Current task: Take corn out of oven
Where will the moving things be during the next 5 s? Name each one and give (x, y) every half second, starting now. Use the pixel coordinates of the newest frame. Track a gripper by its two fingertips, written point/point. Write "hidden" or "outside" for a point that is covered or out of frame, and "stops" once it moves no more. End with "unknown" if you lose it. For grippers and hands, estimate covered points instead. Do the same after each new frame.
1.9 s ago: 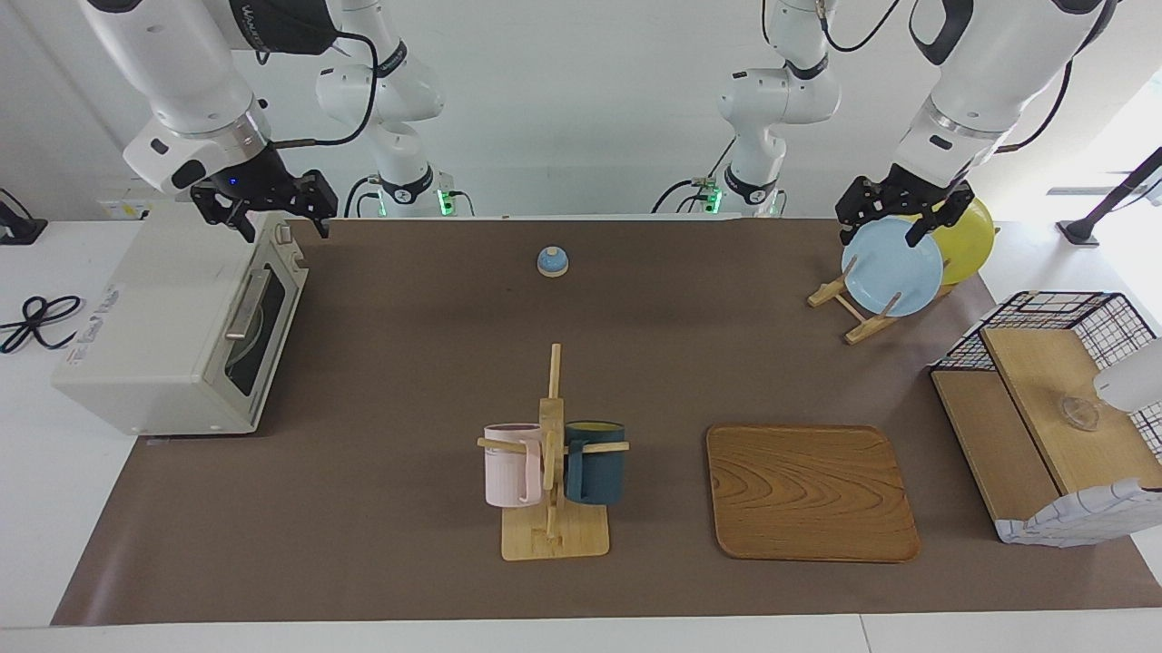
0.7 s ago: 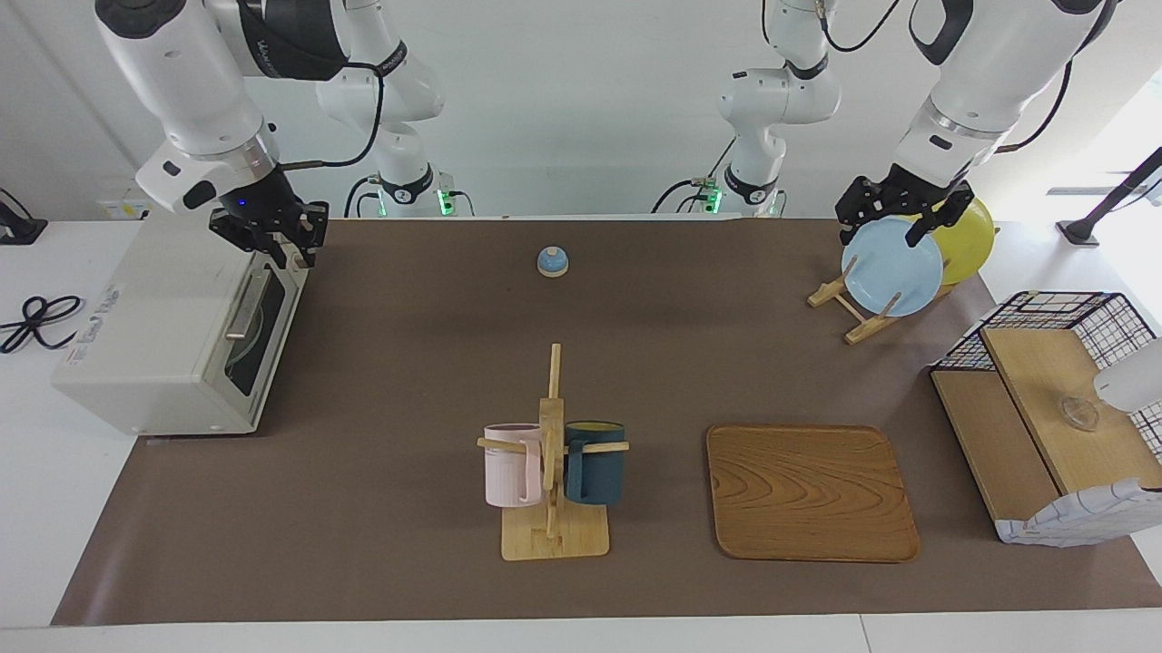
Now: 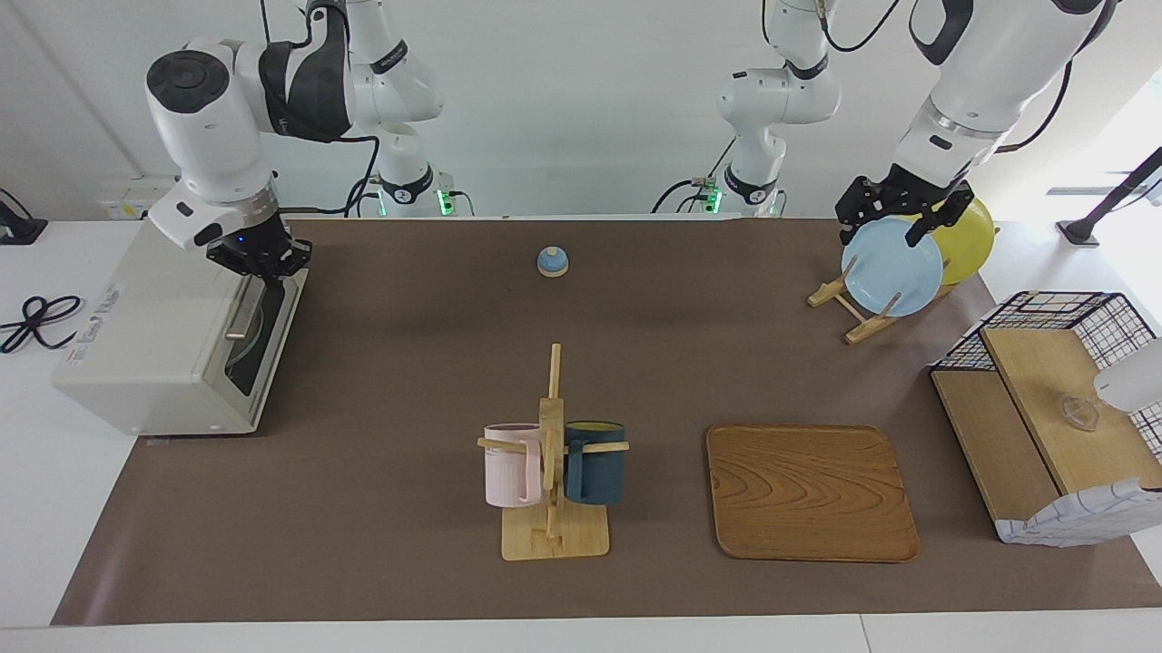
oven door with glass window: (256, 332) (256, 332) (257, 332) (258, 332) (266, 330) (283, 333) (295, 337) (306, 344) (314, 352) stops
pale green plate: hidden hidden hidden hidden (216, 328) (225, 328) (235, 328) (246, 330) (253, 333) stops
yellow corn cob: hidden hidden hidden hidden hidden (223, 326) (230, 326) (240, 328) (250, 331) stops
robot's right gripper: (270, 286)/(276, 286) (244, 284)/(250, 284) (243, 285)/(249, 285) (247, 288)/(253, 289) (272, 292)/(277, 293) (301, 302)/(306, 303) (337, 332)/(342, 332) (349, 340)/(354, 340) (364, 355)/(369, 355) (371, 364)/(376, 364) (378, 361)/(384, 361)

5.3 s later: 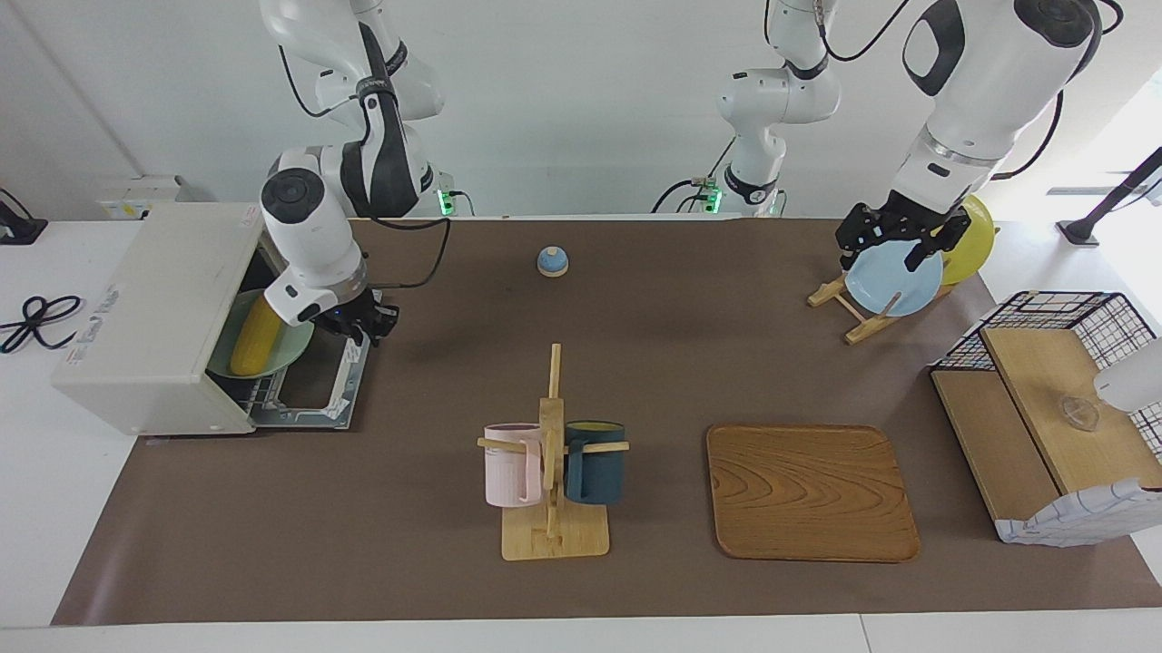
pale green plate: (260, 336) (260, 336) (260, 336) (260, 336) (260, 336) (259, 335) (267, 333) (311, 323) (388, 305) (453, 305) (499, 323)
yellow corn cob: (258, 334) (258, 334) (258, 334) (258, 334) (258, 334) (257, 333) (266, 330) (302, 319) (377, 302) (445, 303) (491, 321)
robot's right gripper: (347, 330)/(364, 330) (308, 313)/(326, 314) (311, 322)/(330, 322) (301, 320)/(328, 319) (298, 321)/(324, 320) (303, 320)/(322, 319) (312, 319)/(316, 318) (354, 305)/(356, 305) (434, 283)/(436, 283) (519, 284)/(520, 284) (584, 316)/(585, 316)

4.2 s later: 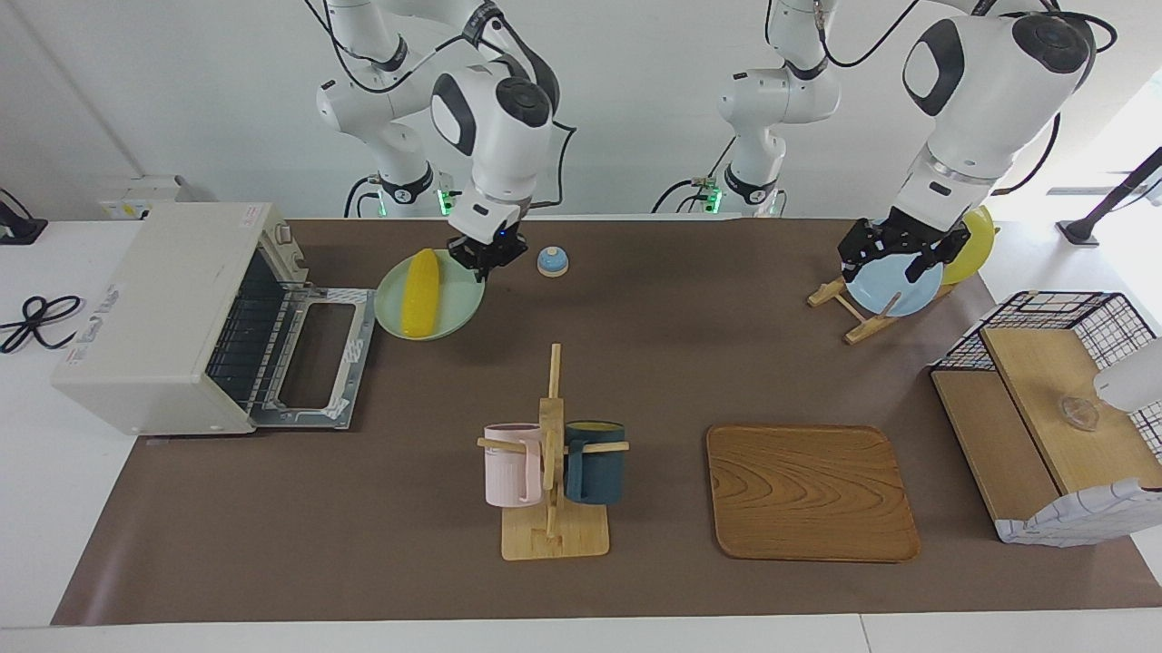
pale green plate: (429, 296) (475, 314) (521, 332) (559, 341) stops
yellow corn cob: (421, 294) (467, 312) (512, 330) (550, 338) (561, 334) stops
robot's left gripper: (852, 278)/(912, 276) (865, 278)/(924, 276) (865, 279)/(924, 277) (866, 279)/(925, 277) (865, 280)/(924, 278) (858, 281)/(917, 280) (770, 286)/(827, 295) (668, 298)/(722, 309) (585, 302)/(634, 316) (548, 323)/(593, 337) (538, 332)/(584, 343)
robot's right gripper: (476, 280)/(478, 280) (547, 291)/(549, 291) (593, 333)/(594, 333) (606, 330)/(607, 330) (602, 333)/(628, 333) (552, 325)/(600, 328) (426, 262)/(484, 269) (367, 242)/(428, 243) (330, 248)/(392, 245) (370, 280)/(408, 279) (401, 316)/(401, 316)

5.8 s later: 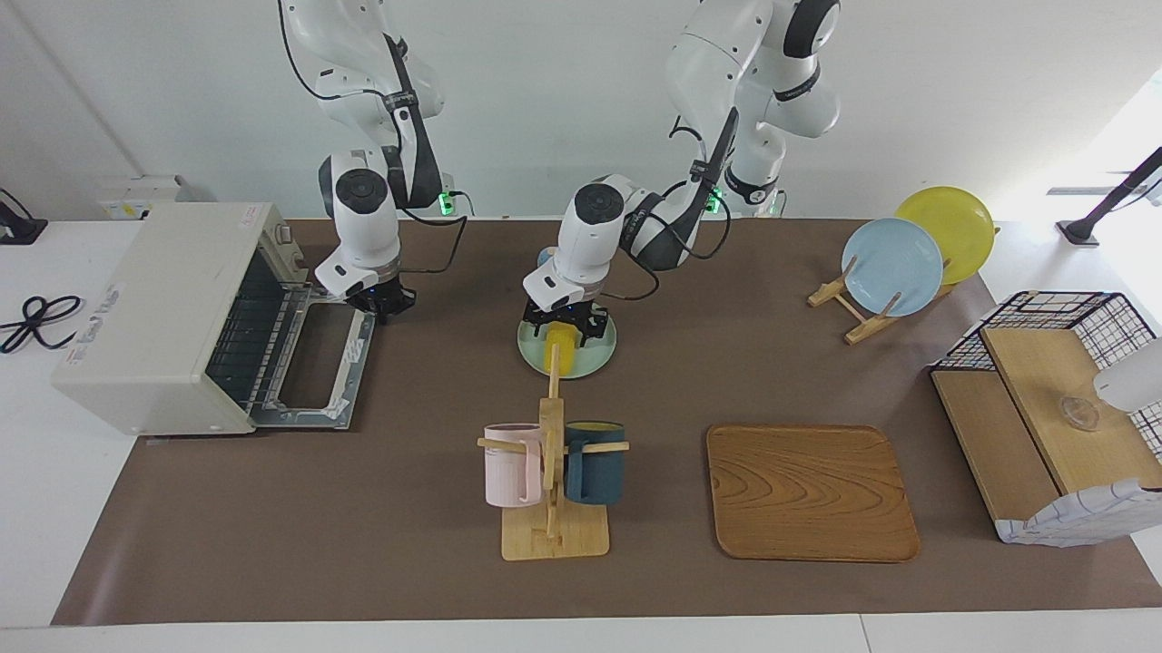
oven door with glass window: (318, 357) (317, 357) (313, 351) (273, 335) (257, 332) stops
yellow corn cob: (561, 336) (561, 336) (565, 338) (600, 343) (655, 360) (718, 405) (761, 456) (771, 478) (771, 486) stops
robot's left gripper: (537, 336)/(581, 345) (548, 342)/(574, 347) (553, 344)/(580, 349) (579, 341)/(608, 344) (651, 372)/(681, 372) (711, 414)/(742, 412) (757, 469)/(788, 467) (756, 488)/(786, 486) (757, 492)/(788, 492) (751, 493)/(802, 494) (766, 477)/(819, 478)
robot's right gripper: (382, 322)/(383, 322) (379, 321)/(379, 321) (363, 308)/(363, 308) (295, 275)/(296, 275) (258, 267)/(258, 267) (257, 260)/(257, 260) (320, 247)/(326, 247) (360, 233)/(414, 227) (315, 235)/(376, 233) (311, 245)/(374, 243) (311, 247)/(374, 245)

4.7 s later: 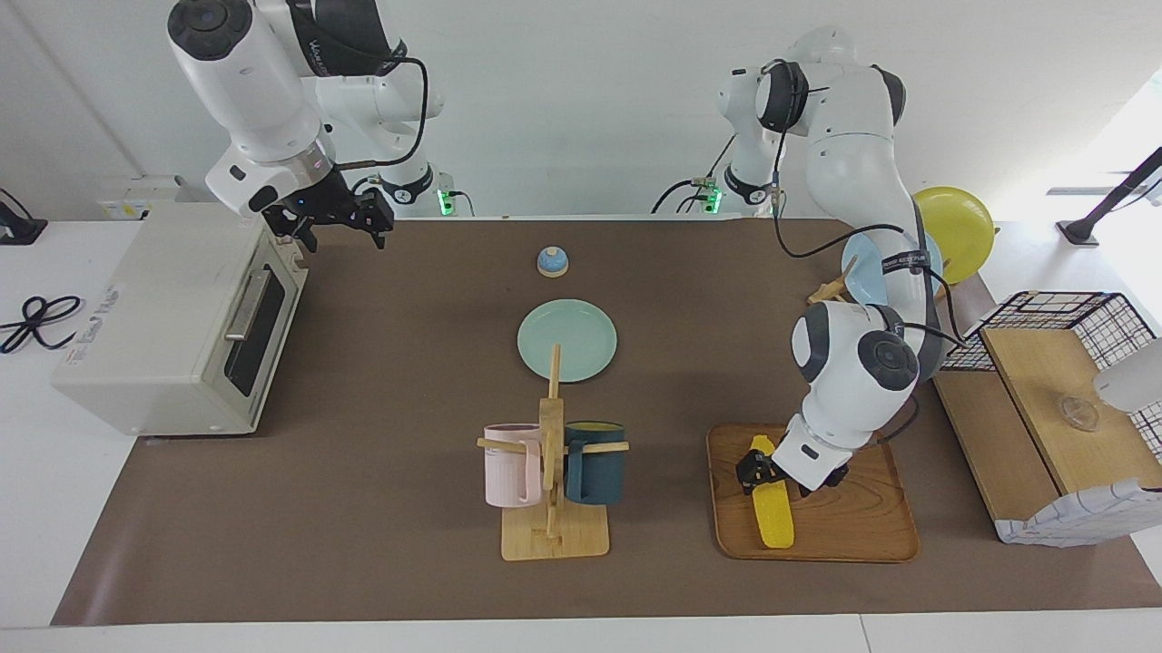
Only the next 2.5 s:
robot's left gripper: (752, 490)/(804, 491) (796, 456)/(852, 455) (853, 358)/(913, 354) (852, 250)/(912, 247) (836, 236)/(894, 233) (833, 234)/(892, 232)
robot's right gripper: (315, 247)/(378, 244) (309, 247)/(371, 244) (274, 243)/(338, 240) stops

